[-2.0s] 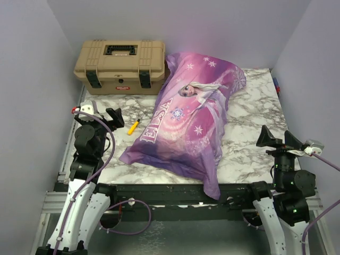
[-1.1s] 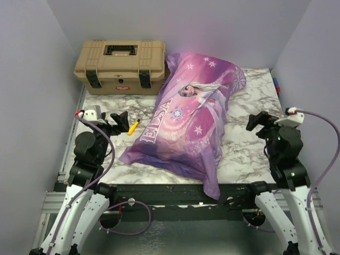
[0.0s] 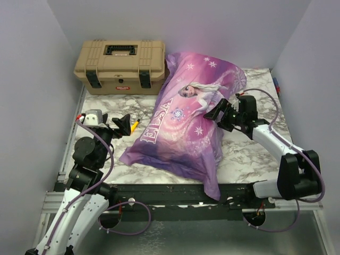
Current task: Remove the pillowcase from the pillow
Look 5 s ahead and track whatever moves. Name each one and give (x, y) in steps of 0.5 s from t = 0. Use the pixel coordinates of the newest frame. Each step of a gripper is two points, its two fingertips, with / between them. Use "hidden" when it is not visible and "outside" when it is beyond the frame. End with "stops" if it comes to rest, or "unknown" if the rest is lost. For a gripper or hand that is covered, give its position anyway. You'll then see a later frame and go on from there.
pink and purple pillowcase: (188, 118) (191, 117) (210, 127) (210, 127) (209, 127) (214, 126) (239, 117) (251, 109) (221, 116) (196, 122) (175, 128)
robot's right gripper: (204, 116)/(215, 124) (214, 114)/(214, 114) (232, 121)/(237, 123) (244, 109)/(259, 120) (232, 113)/(240, 125) (232, 114)/(232, 114) (257, 84)/(257, 84) (242, 87)/(242, 88) (204, 92)/(206, 93) (179, 91)/(189, 93) (202, 96)/(218, 100)

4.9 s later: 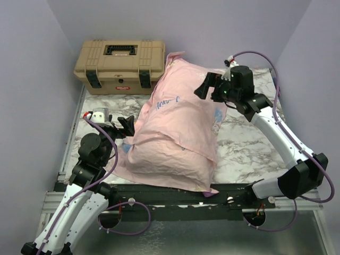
pink and purple pillowcase: (175, 128) (174, 127) (176, 128) (195, 132) (199, 133) (199, 133) (200, 131) (200, 122) stops
robot's left gripper: (113, 115)/(133, 115) (113, 115)/(134, 116) (115, 115)/(135, 116) (118, 116)/(138, 117) (120, 117)/(139, 118) (120, 118)/(140, 119) (121, 119)/(140, 120) (121, 119)/(140, 120) (121, 119)/(141, 121) (124, 120)/(143, 121) (138, 119)/(154, 116)
robot's right gripper: (196, 92)/(212, 94) (197, 111)/(208, 118) (205, 111)/(205, 111) (228, 123)/(228, 124) (222, 116)/(235, 120) (201, 136)/(216, 131) (182, 148)/(197, 139) (169, 131)/(185, 124) (181, 126)/(199, 120) (191, 118)/(211, 114) (195, 117)/(214, 114)

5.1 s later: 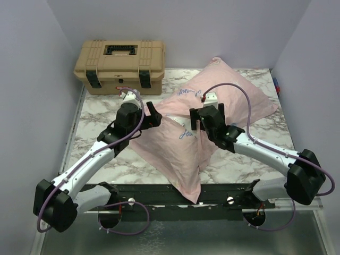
robot's left gripper: (144, 117)/(161, 115) (149, 113)/(166, 110) (153, 115)/(166, 113) (147, 128)/(152, 127) (139, 140)/(144, 139) (139, 142)/(142, 141) stops
robot's right gripper: (194, 118)/(213, 115) (188, 110)/(206, 105) (187, 113)/(205, 107) (187, 112)/(206, 108) (190, 113)/(208, 110) (190, 115)/(209, 113) (190, 121)/(208, 117) (174, 126)/(191, 117) (151, 136)/(164, 122) (151, 139)/(164, 126) (163, 133)/(165, 131)

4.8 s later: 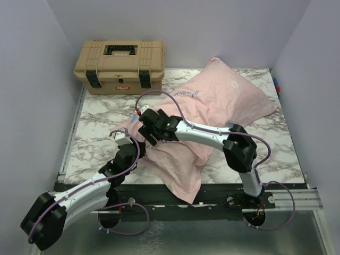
pink and purple pillowcase: (202, 121) (203, 122) (205, 123) (205, 123) (206, 124) (211, 125) (213, 123) (211, 117) stops
white pillow: (200, 120) (202, 119) (204, 119) (204, 119) (206, 119) (209, 118) (209, 116) (207, 111) stops
robot's left gripper: (141, 144)/(144, 143) (141, 143)/(144, 142) (142, 138)/(146, 137) (145, 136)/(153, 135) (146, 132)/(148, 131) (144, 128)/(145, 128) (152, 132)/(154, 131) (166, 140)/(169, 141) (159, 138)/(172, 141) (162, 130)/(177, 134) (179, 132)/(186, 137)
robot's right gripper: (154, 138)/(167, 126) (167, 132)/(167, 132) (170, 133)/(171, 133) (170, 133)/(171, 133) (174, 135)/(174, 135) (183, 136)/(183, 136) (186, 130)/(186, 130) (177, 111)/(177, 111) (176, 110)/(176, 110) (176, 112)/(176, 112) (177, 115)/(177, 115)

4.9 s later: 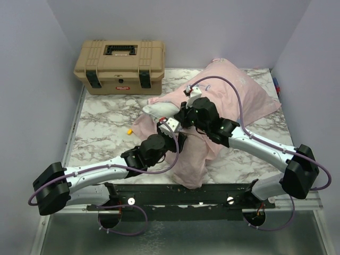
white pillow: (206, 109) (208, 109) (209, 109) (208, 109) (208, 109) (208, 110) (207, 111) (205, 113) (203, 115) (197, 119) (190, 125)
robot's left gripper: (175, 129)/(186, 136) (196, 155)/(196, 155) (204, 176)/(206, 181) (200, 161)/(211, 178) (173, 129)/(189, 134) (182, 131)/(195, 131) (188, 133)/(189, 133) (183, 136)/(183, 136) (180, 137)/(180, 138) (170, 138)/(170, 138) (153, 145)/(153, 145)
robot's right gripper: (176, 115)/(177, 114) (179, 113)/(180, 113) (179, 111)/(179, 110) (178, 106)/(178, 106) (179, 108)/(180, 108) (178, 110)/(178, 110) (179, 113)/(179, 113) (189, 115)/(201, 111) (200, 133)/(211, 130) (216, 124)/(216, 124) (231, 121)/(231, 121)

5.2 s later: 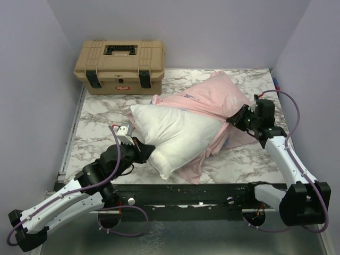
pink and purple pillowcase: (208, 116) (206, 119) (207, 120) (207, 120) (207, 120) (211, 118) (216, 118) (225, 132) (229, 137) (221, 135) (217, 135)
white pillow: (188, 126) (185, 131) (184, 132) (184, 132) (184, 132) (191, 134) (193, 134) (195, 143) (192, 148) (185, 146) (182, 146)
robot's left gripper: (153, 146)/(153, 146) (156, 149)/(161, 150) (145, 129)/(162, 130) (136, 116)/(155, 114) (139, 125)/(151, 121) (147, 129)/(148, 129) (147, 131)/(147, 131) (145, 134)/(145, 134) (138, 137)/(138, 137) (133, 129)/(135, 128) (134, 118)/(148, 118)
robot's right gripper: (228, 119)/(230, 121) (209, 112)/(222, 111) (194, 119)/(207, 115) (192, 122)/(205, 116) (183, 114)/(197, 106) (152, 117)/(165, 105) (162, 113)/(165, 111) (210, 91)/(210, 91) (216, 95)/(218, 95) (219, 98)/(233, 100) (217, 128)/(231, 131)

